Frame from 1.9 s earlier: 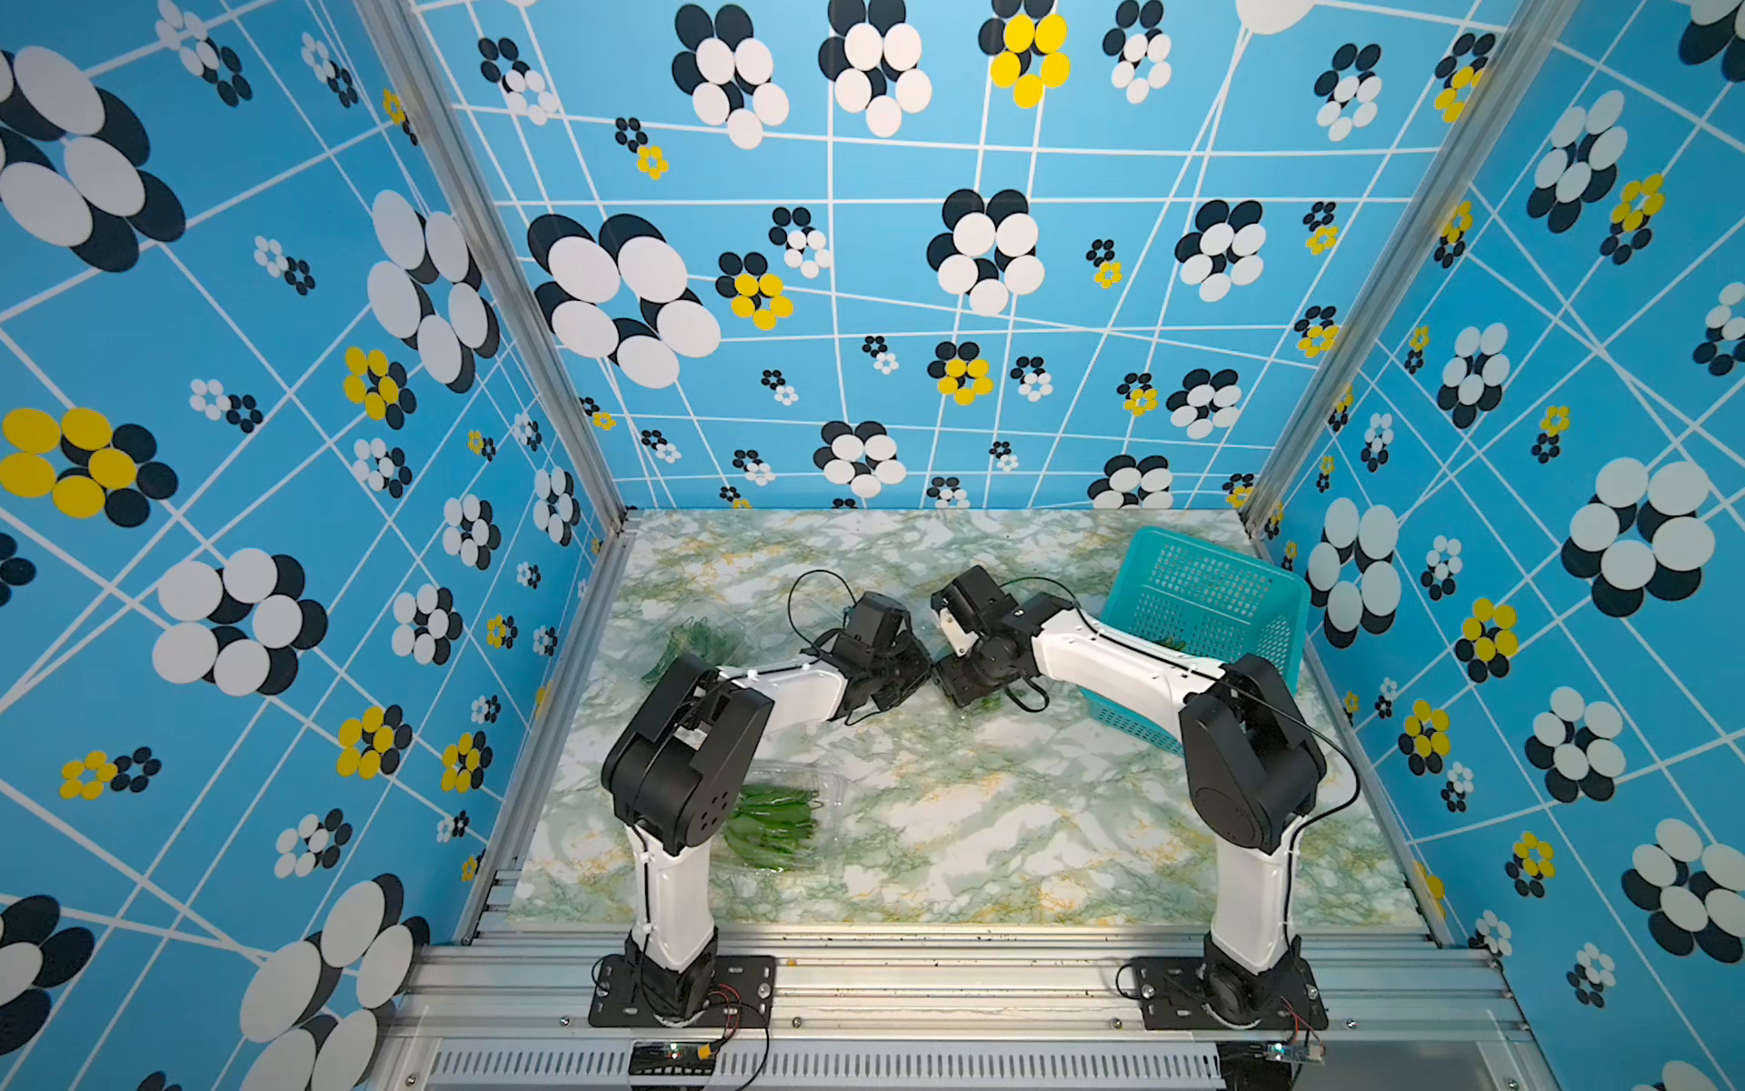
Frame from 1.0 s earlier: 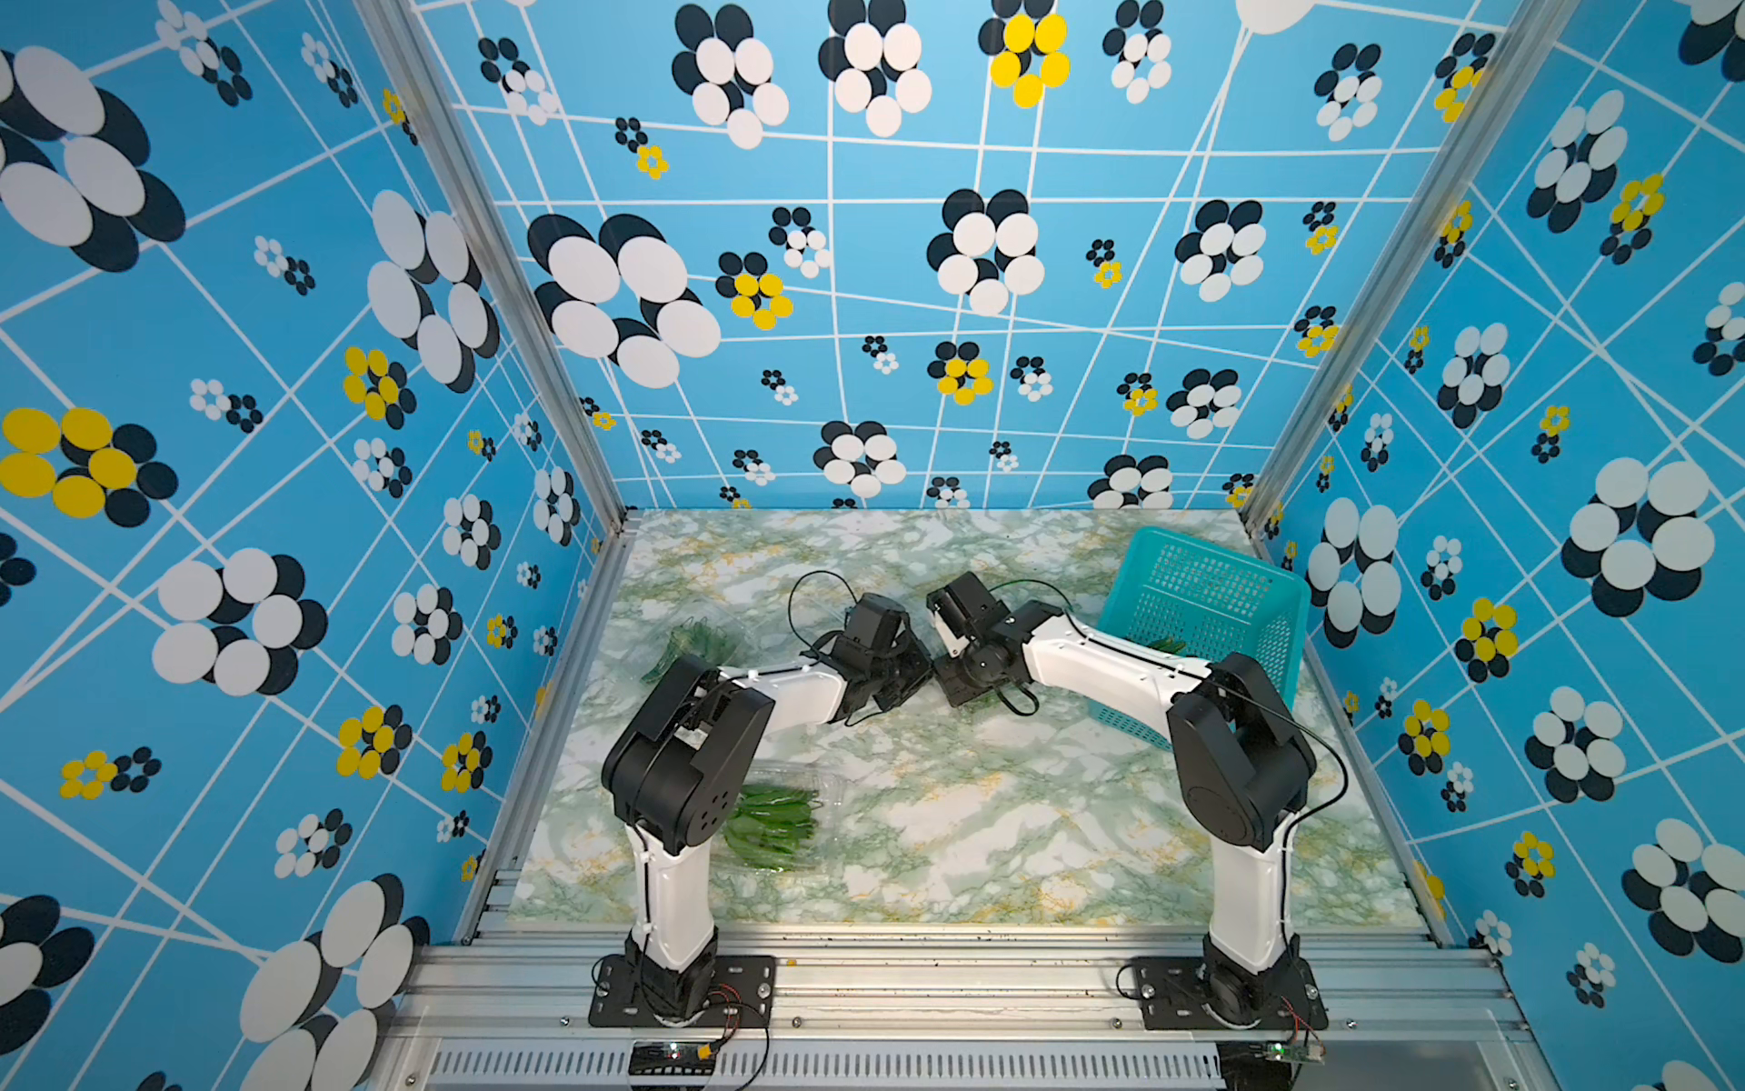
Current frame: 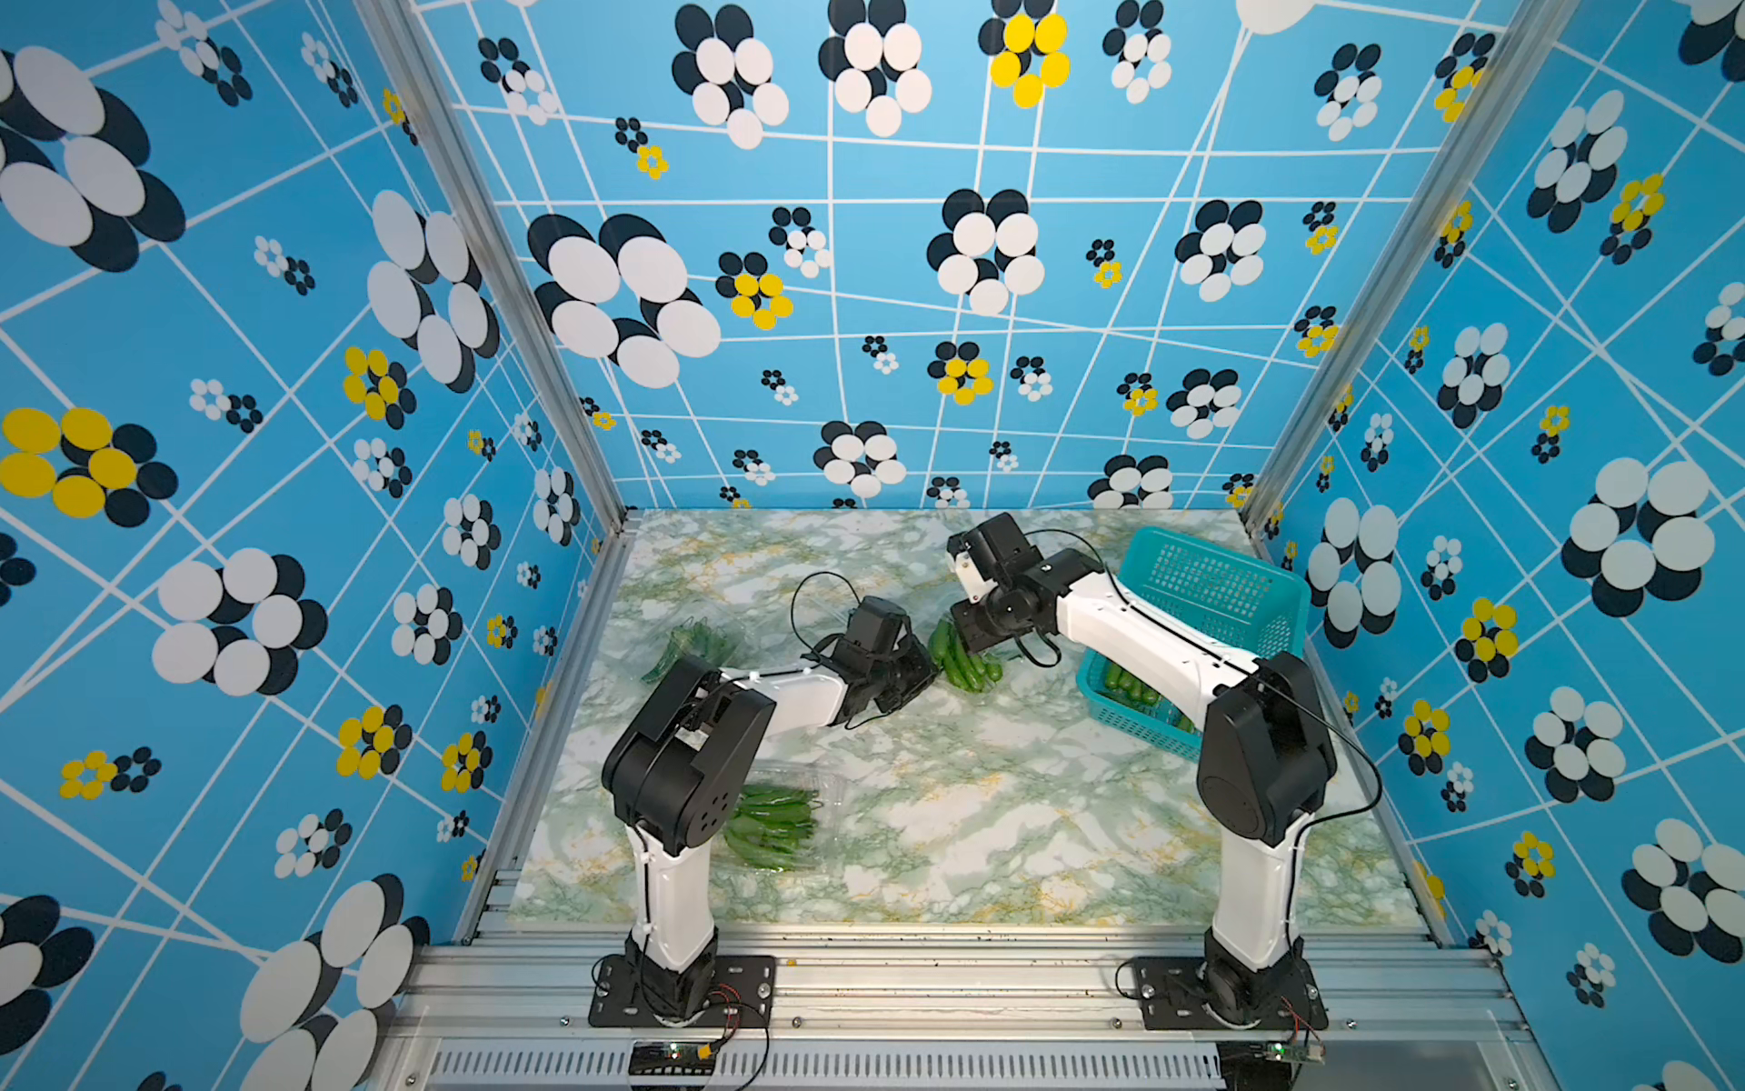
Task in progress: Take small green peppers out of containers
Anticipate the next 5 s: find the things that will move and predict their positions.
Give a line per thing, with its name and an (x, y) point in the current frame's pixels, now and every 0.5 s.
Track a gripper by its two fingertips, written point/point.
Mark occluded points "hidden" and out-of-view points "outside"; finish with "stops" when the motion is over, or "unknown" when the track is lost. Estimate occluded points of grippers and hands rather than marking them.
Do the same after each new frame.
small green pepper: (943, 646) (943, 646) (943, 646) (943, 646) (943, 646) (943, 646) (941, 651) (939, 653) (986, 632) (1110, 614) (1113, 634)
left gripper: (938, 668)/(930, 679) (935, 670)/(927, 681) (931, 669)/(923, 680) (923, 662)/(915, 673) (907, 664)/(899, 675) (893, 680)/(885, 691) (886, 685)/(878, 696) (887, 684)/(879, 695) (905, 671)/(897, 682) (945, 644)/(937, 655) (932, 655)/(923, 665)
right gripper: (954, 625)/(973, 652) (975, 584)/(989, 608) (997, 552)/(1008, 573) (999, 562)/(1011, 581) (944, 615)/(961, 626) (926, 641)/(954, 652) (922, 645)/(950, 654) (929, 644)/(948, 649) (981, 612)/(991, 619) (1095, 590)/(1104, 601) (1050, 604)/(1062, 617)

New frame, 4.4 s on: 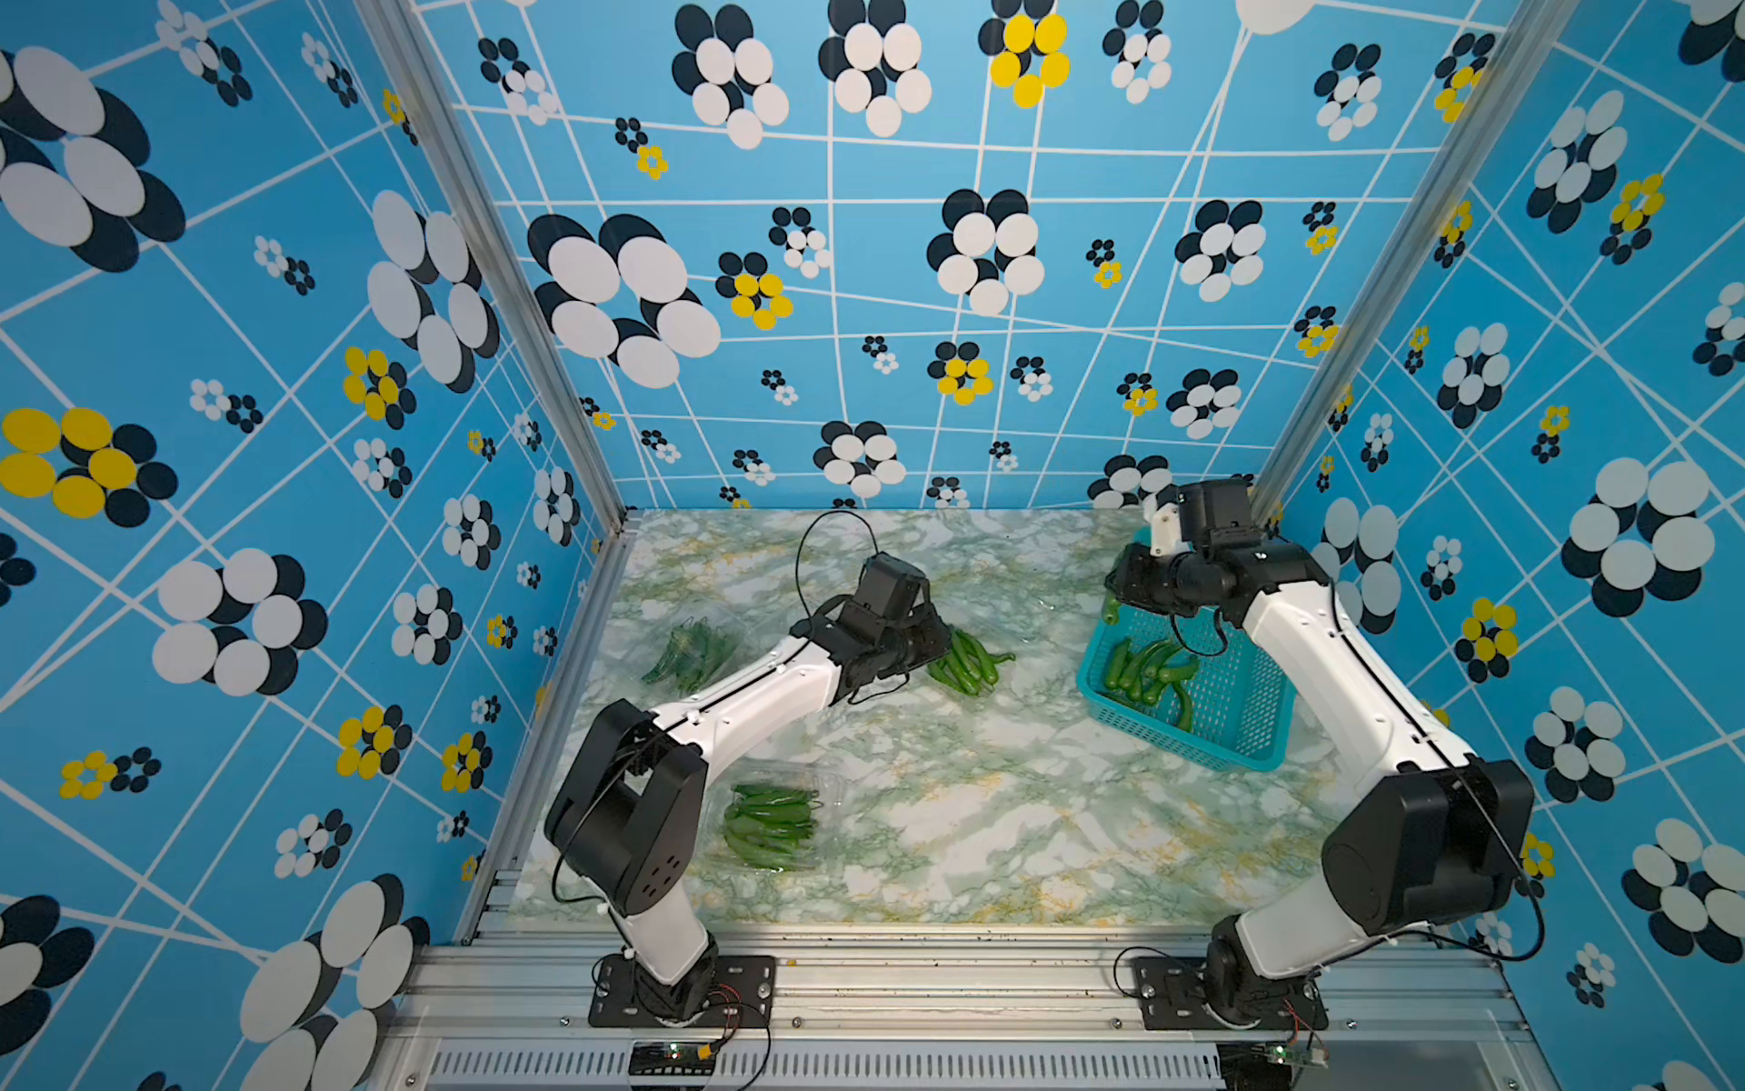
small green pepper: (1110, 608) (1113, 629) (1116, 649) (1118, 666) stops
small green pepper: (971, 657) (971, 657) (971, 657) (971, 657) (971, 657) (964, 653) (963, 646) (993, 633) (1107, 606) (1152, 666) (1148, 676)
left gripper: (949, 641)/(941, 652) (935, 652)/(927, 663) (922, 662)/(913, 673) (909, 672)/(901, 683) (901, 676)/(893, 687) (900, 676)/(892, 687) (903, 675)/(894, 686) (921, 666)/(913, 677) (979, 636)/(971, 646) (1057, 644)/(1049, 655) (1022, 656)/(1014, 667)
right gripper: (1107, 586)/(1115, 597) (1062, 600)/(1073, 613) (1017, 614)/(1031, 628) (975, 627)/(992, 645) (968, 637)/(989, 656) (968, 649)/(985, 664) (972, 642)/(986, 654) (1005, 624)/(1015, 636) (1112, 592)/(1121, 606) (1156, 633)/(1169, 647) (1130, 645)/(1151, 661)

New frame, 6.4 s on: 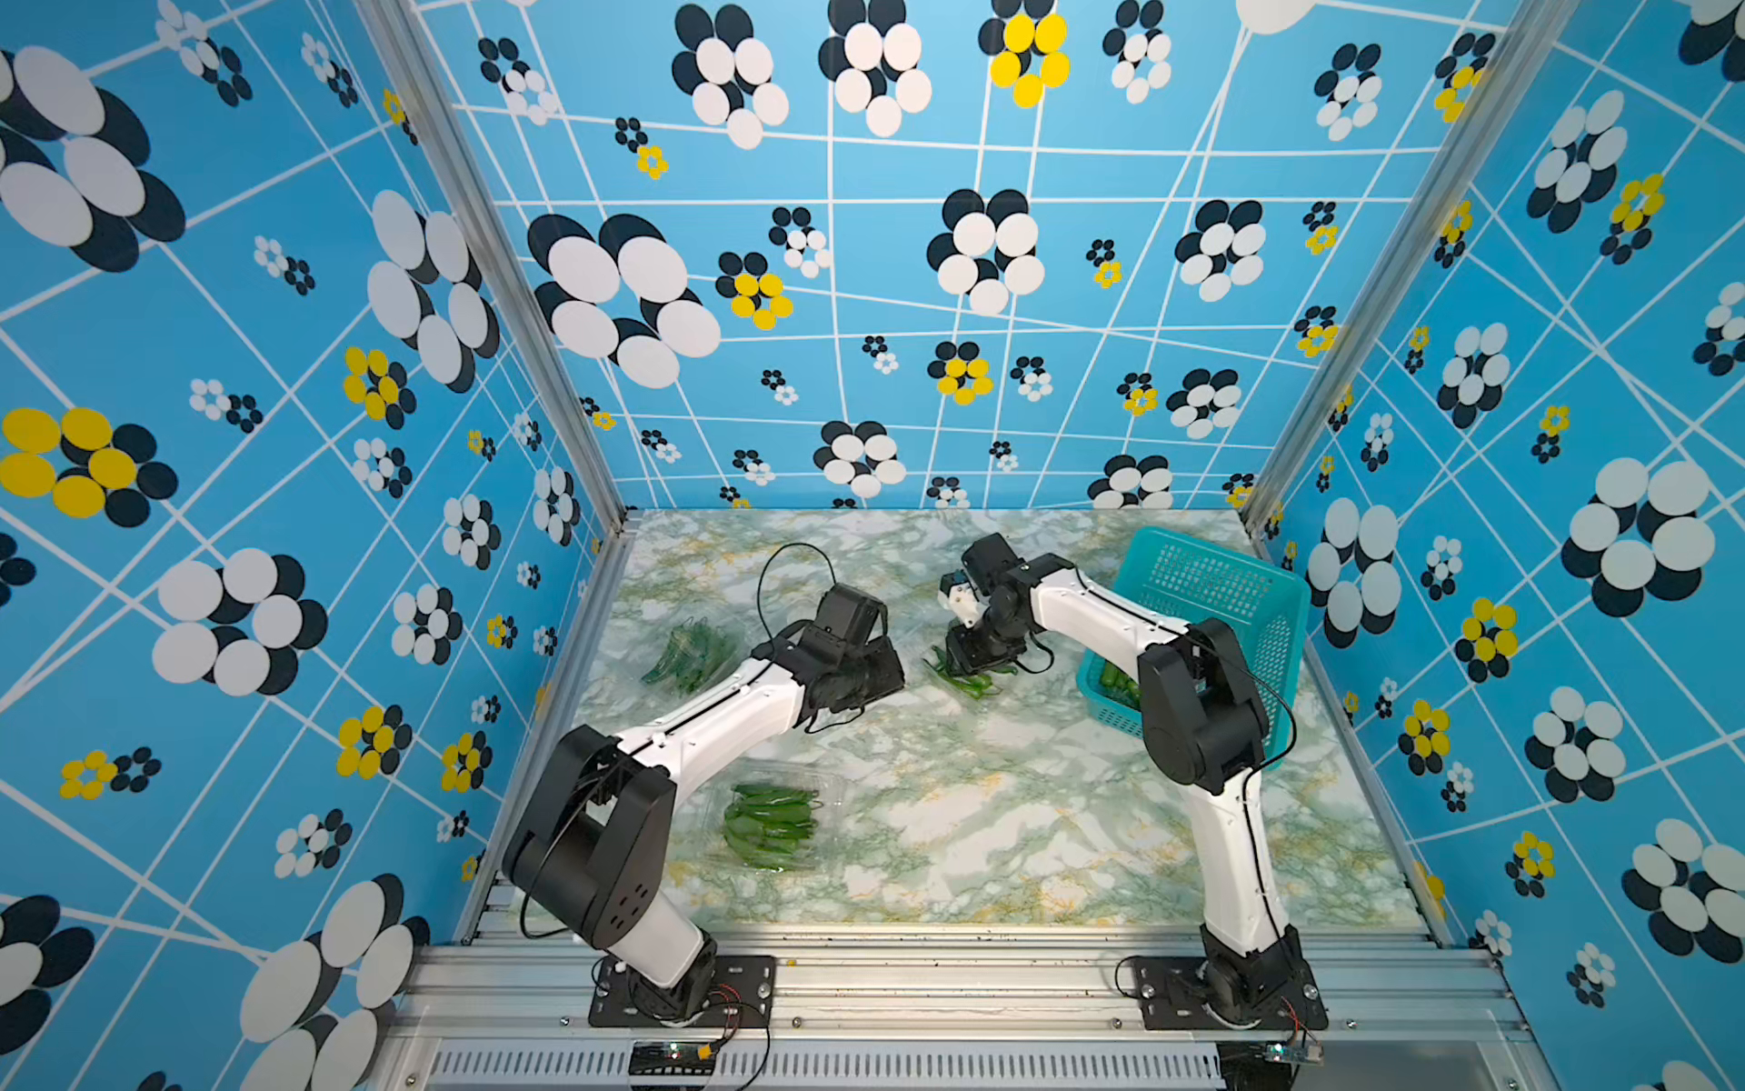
small green pepper: (957, 674) (952, 679) (957, 657) (1080, 626) (1146, 643) (1147, 656) (1145, 657) (1145, 657) hidden hidden hidden
left gripper: (905, 676)/(897, 687) (905, 676)/(897, 687) (908, 674)/(900, 685) (981, 631)/(972, 641) (1050, 613)/(1042, 626) (1063, 633)/(1055, 644) (1000, 636)/(992, 647) (928, 660)/(919, 670) (908, 667)/(900, 678) stops
right gripper: (949, 657)/(968, 674) (954, 663)/(968, 674) (965, 641)/(976, 655) (1097, 611)/(1106, 625) (1158, 614)/(1169, 626) (1147, 616)/(1165, 634) (1094, 608)/(1109, 629) (991, 619)/(1007, 636) (957, 638)/(979, 653) (950, 655)/(976, 665) (952, 662)/(971, 668)

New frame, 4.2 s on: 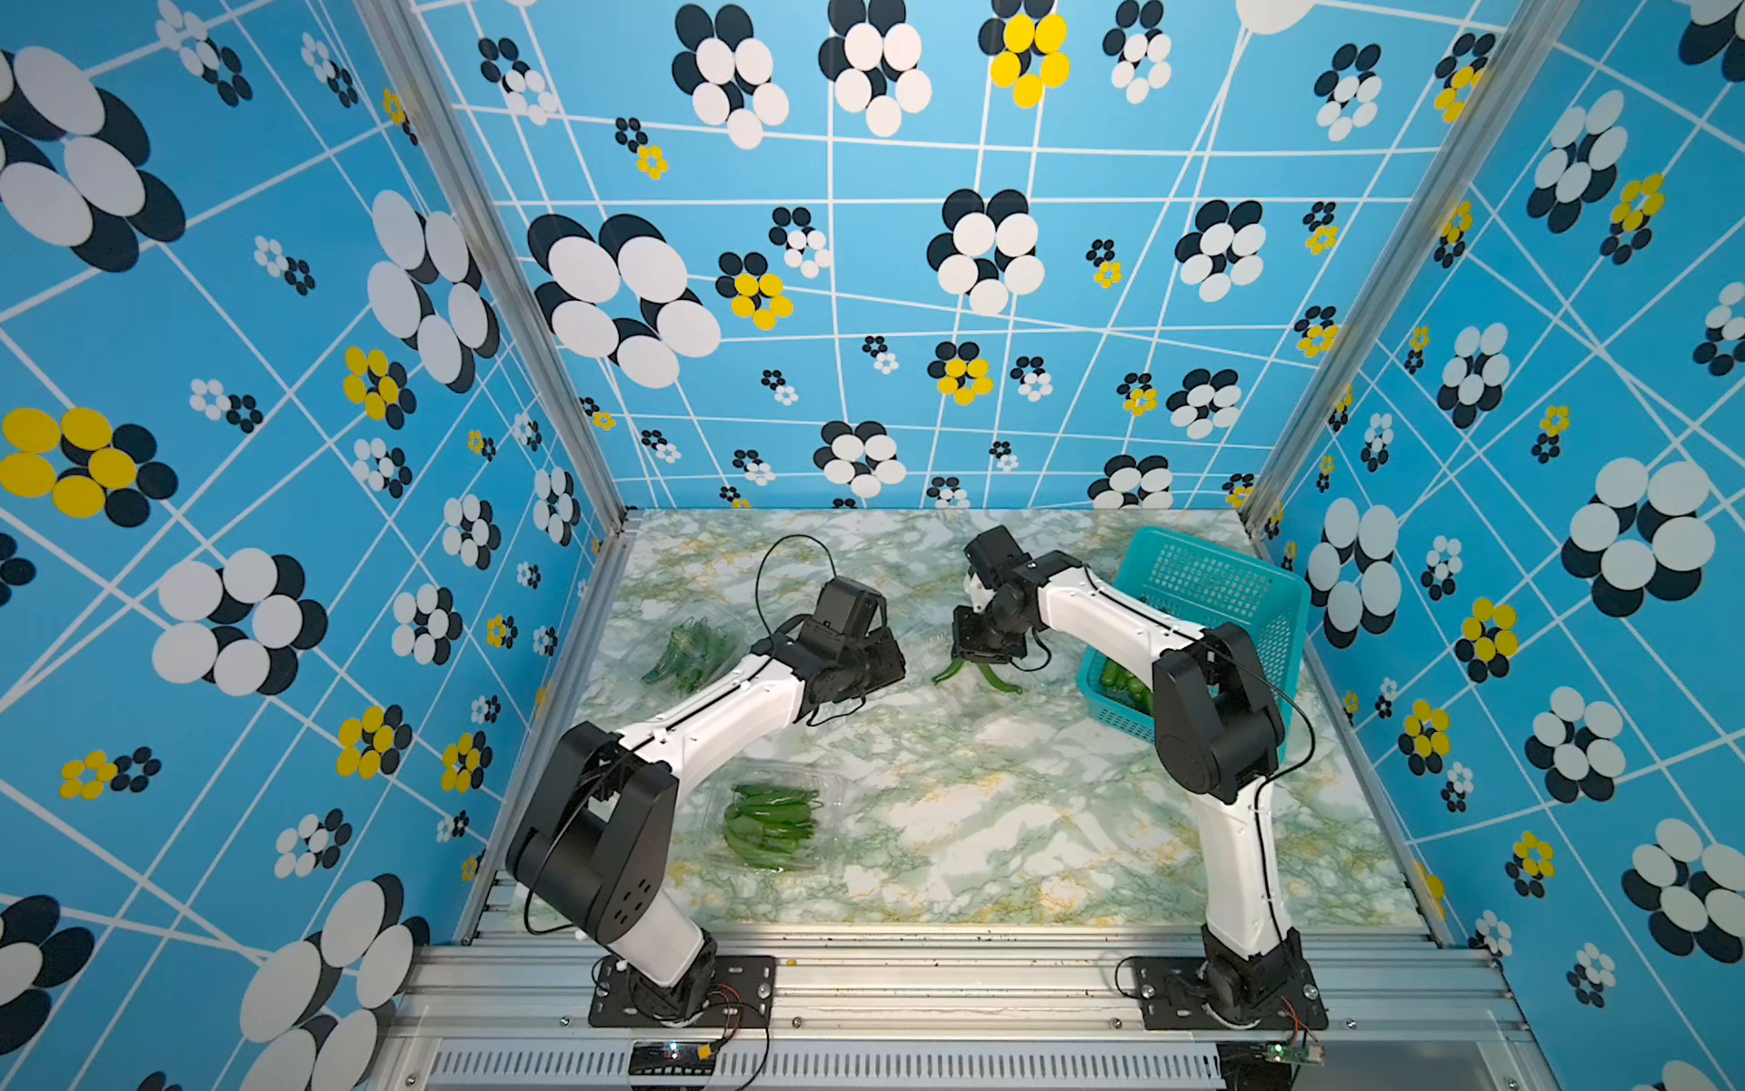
small green pepper: (992, 674) (992, 674) (984, 666) (1050, 653) (1137, 640) (1149, 665) (1153, 655) hidden hidden (1153, 655) (1153, 655)
small green pepper: (954, 660) (954, 660) (957, 671) (1032, 651) (1124, 639) (1126, 652) (1126, 644) hidden hidden (1126, 644) (1126, 644)
clear container of green peppers: (772, 821) (772, 821) (772, 821) (772, 821) (772, 821) (772, 821) (772, 821) (772, 821) (772, 821) (775, 815) (792, 788)
left gripper: (905, 668)/(897, 679) (900, 668)/(892, 679) (897, 668)/(889, 679) (960, 651)/(951, 663) (1042, 633)/(1033, 646) (1031, 655)/(1023, 669) (924, 668)/(916, 682) (801, 721)/(793, 737) (750, 762)/(740, 778) (743, 786)/(732, 802) (774, 773)/(764, 790)
right gripper: (952, 646)/(976, 660) (949, 660)/(976, 668) (954, 663)/(968, 668) (1030, 634)/(1043, 642) (1125, 621)/(1138, 633) (1127, 643)/(1148, 660) (1089, 631)/(1108, 648) (945, 688)/(962, 696) (867, 736)/(881, 742) (833, 769)/(844, 774) (841, 754)/(853, 760)

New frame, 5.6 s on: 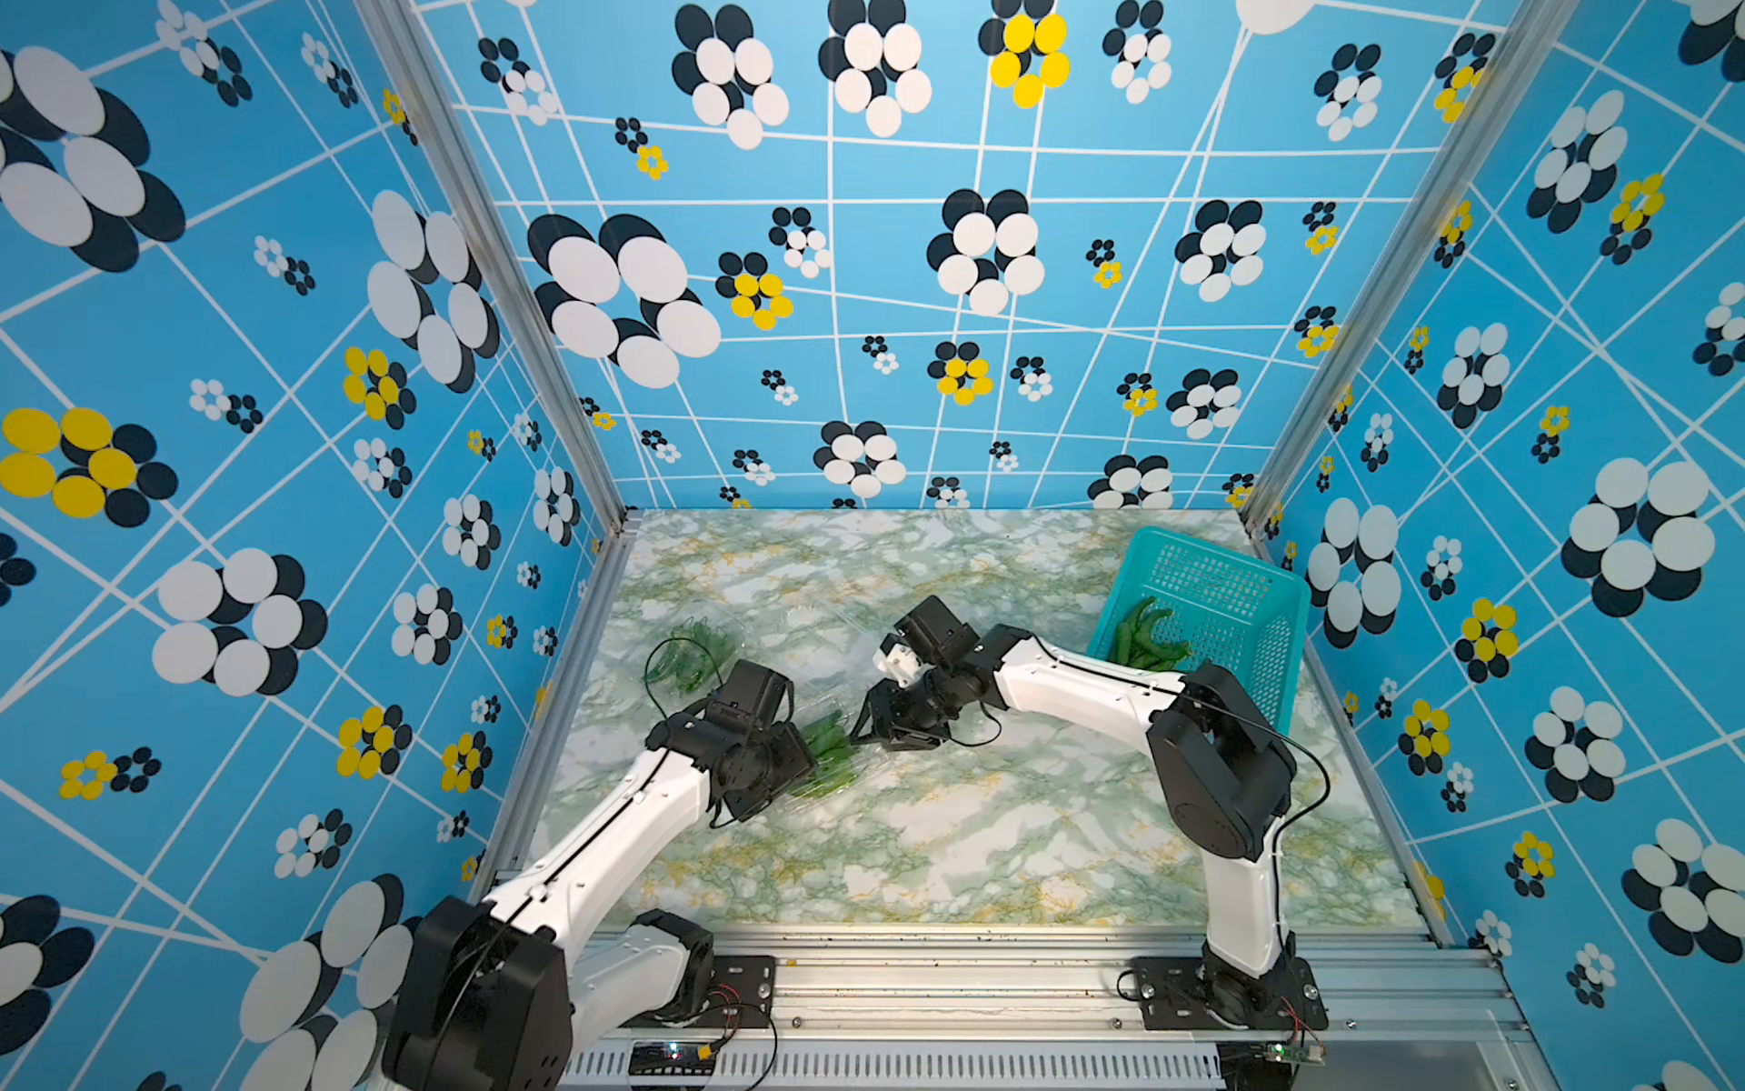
clear container of green peppers: (812, 756) (844, 736) (876, 717) stops
left gripper: (812, 758)/(802, 775) (831, 707)/(821, 721) (849, 656)/(840, 668) (857, 665)/(849, 677) (858, 715)/(850, 728) (857, 742)/(849, 756) (851, 737)/(844, 749) stops
right gripper: (851, 736)/(864, 742) (885, 738)/(897, 741) (919, 739)/(930, 740) (925, 719)/(935, 720) (913, 686)/(922, 688) (905, 667)/(913, 669) stops

